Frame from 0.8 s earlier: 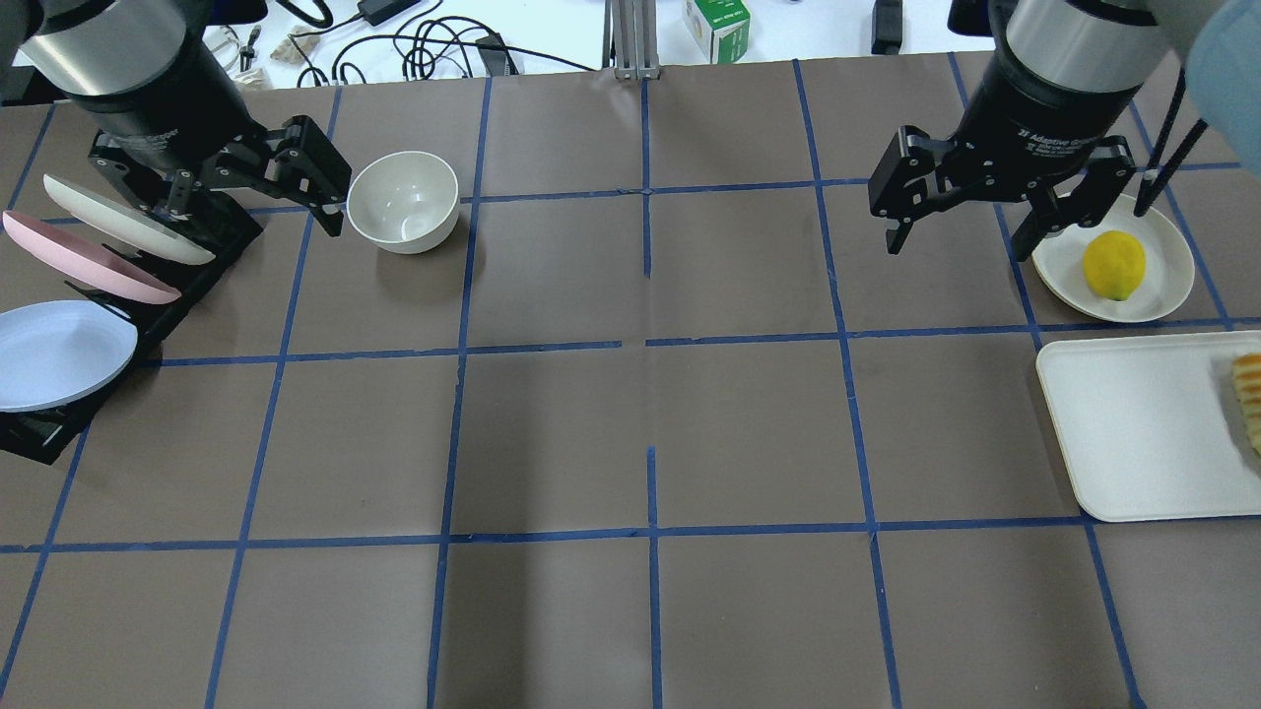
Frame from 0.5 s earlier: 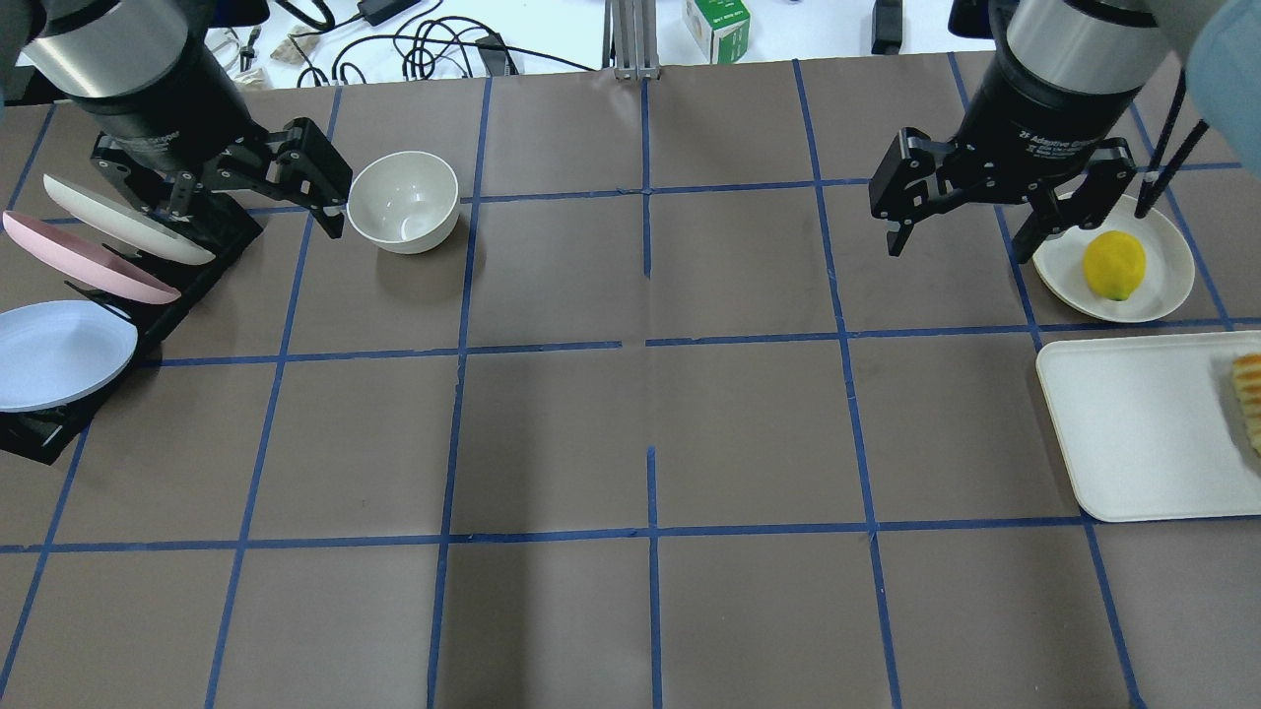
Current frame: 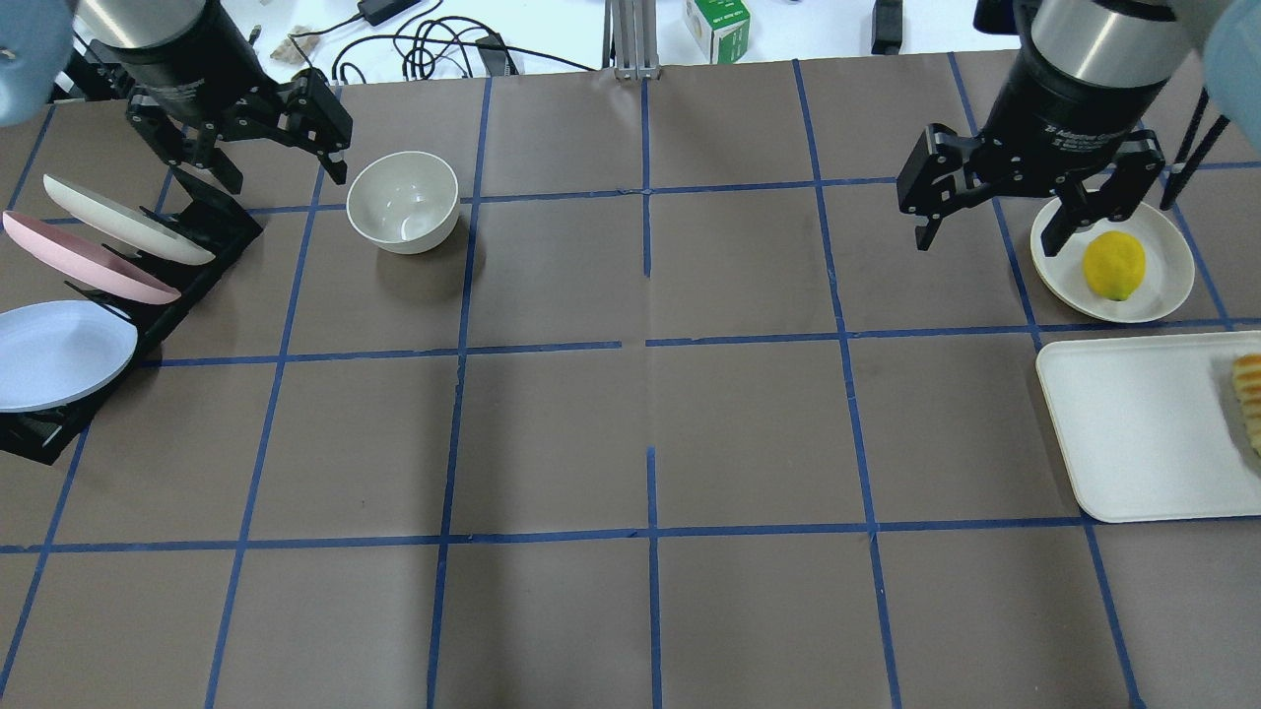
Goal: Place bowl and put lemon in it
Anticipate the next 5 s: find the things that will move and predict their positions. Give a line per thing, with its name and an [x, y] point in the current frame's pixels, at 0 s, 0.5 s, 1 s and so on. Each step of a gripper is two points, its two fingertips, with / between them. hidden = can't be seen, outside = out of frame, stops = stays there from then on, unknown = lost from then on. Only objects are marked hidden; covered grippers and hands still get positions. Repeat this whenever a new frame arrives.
white bowl: [404, 203] [404, 203] [404, 203] [404, 203] [399, 200] [414, 199] [433, 197] [495, 213] [593, 255] [633, 289] [638, 299]
yellow lemon: [1113, 264] [1113, 264] [1113, 264] [1113, 264] [1113, 264] [1113, 264] [1128, 259] [1130, 243] [1086, 216] [994, 200] [929, 208]
robot's left gripper: [244, 186]/[339, 177] [253, 177]/[325, 174] [291, 193]/[353, 191] [325, 206]/[378, 199] [365, 224]/[368, 223] [372, 217]/[372, 217] [384, 215]/[384, 215] [454, 223]/[454, 223] [545, 278]/[545, 278] [581, 310]/[581, 310] [583, 317]/[593, 314]
robot's right gripper: [925, 243]/[1041, 249] [1053, 219]/[1159, 225] [1074, 219]/[1163, 221] [1076, 228]/[1158, 227] [1075, 234]/[1153, 230] [1074, 247]/[1149, 244] [1096, 262]/[1143, 263] [1115, 237]/[1167, 240] [1048, 203]/[1101, 207] [960, 191]/[1017, 195] [904, 201]/[962, 204]

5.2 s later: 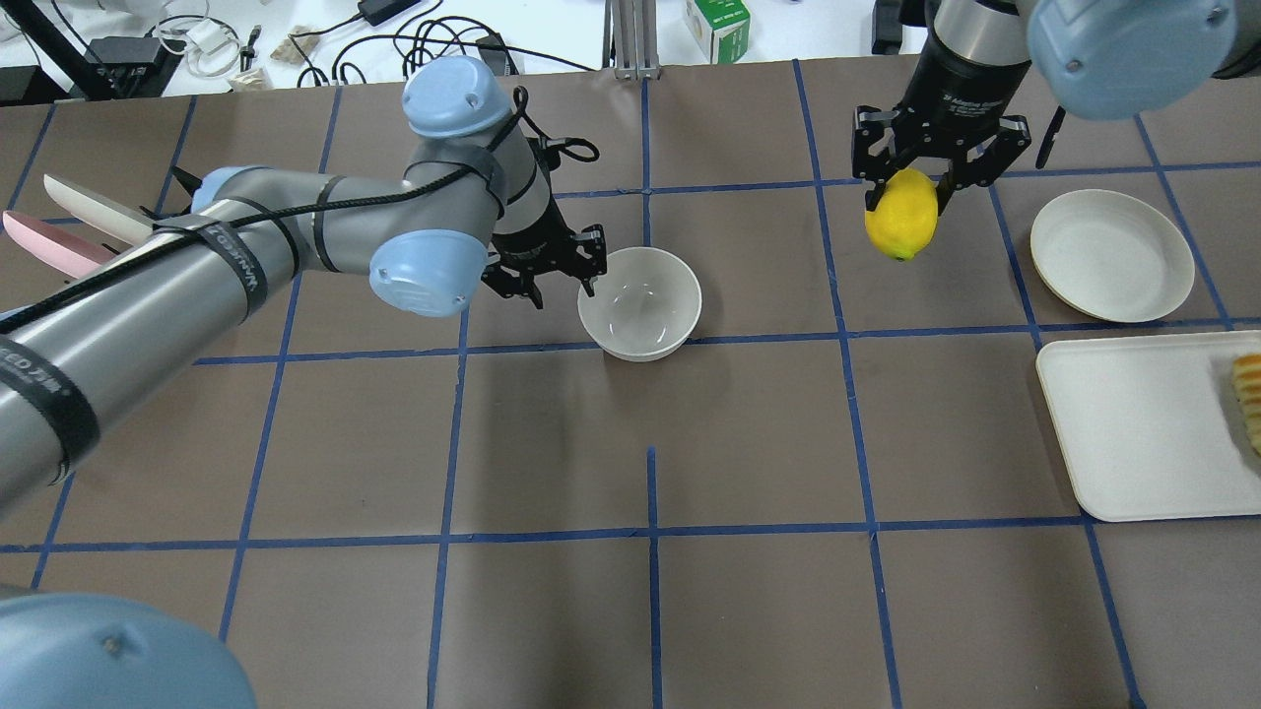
yellow lemon: [900, 213] [854, 232] [762, 246] [680, 267] [649, 294] [640, 318] stops
robot's left gripper: [545, 301]/[584, 292] [378, 239]/[461, 239] [244, 206]/[340, 209] [265, 213]/[363, 215] [281, 214]/[380, 215] [266, 209]/[367, 209] [244, 221]/[349, 224] stops
robot's right gripper: [874, 207]/[931, 211] [830, 225]/[886, 231] [744, 235]/[796, 246] [652, 252]/[698, 263] [633, 285]/[677, 294] [623, 313]/[666, 319] [619, 325]/[663, 328] [604, 308]/[672, 311] [652, 258]/[728, 265] [788, 232]/[883, 246] [887, 231]/[996, 249]

